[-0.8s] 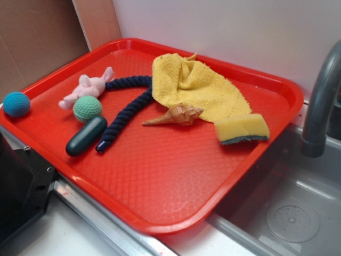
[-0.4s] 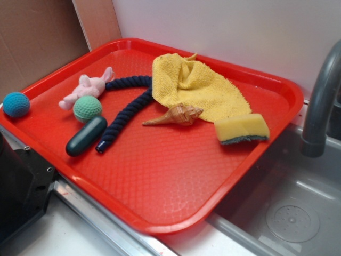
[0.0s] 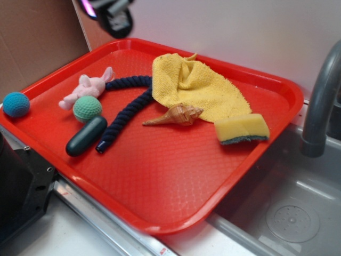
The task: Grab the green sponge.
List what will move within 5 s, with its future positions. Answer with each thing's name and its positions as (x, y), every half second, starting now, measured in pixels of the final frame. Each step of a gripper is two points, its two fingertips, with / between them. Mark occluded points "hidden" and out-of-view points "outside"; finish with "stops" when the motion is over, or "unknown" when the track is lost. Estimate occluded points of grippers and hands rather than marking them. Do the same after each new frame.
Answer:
yellow and green sponge: (242, 129) (242, 129) (242, 129) (241, 128) (240, 129) (240, 129) (240, 129) (245, 123) (247, 118) (229, 85) (201, 62)
yellow cloth: (196, 88) (196, 88) (196, 88) (196, 88) (196, 88) (196, 88) (196, 88) (198, 88) (200, 87) (196, 82) (189, 86)
robot's right gripper: (109, 27)/(127, 41) (196, 74)/(207, 98) (225, 103)/(227, 131) (231, 110)/(227, 139) (216, 89)/(213, 118) (233, 108)/(227, 140) (237, 115)/(231, 147) (253, 126)/(247, 154) (261, 130)/(258, 150) (243, 94)/(240, 116) (210, 71)/(211, 92)

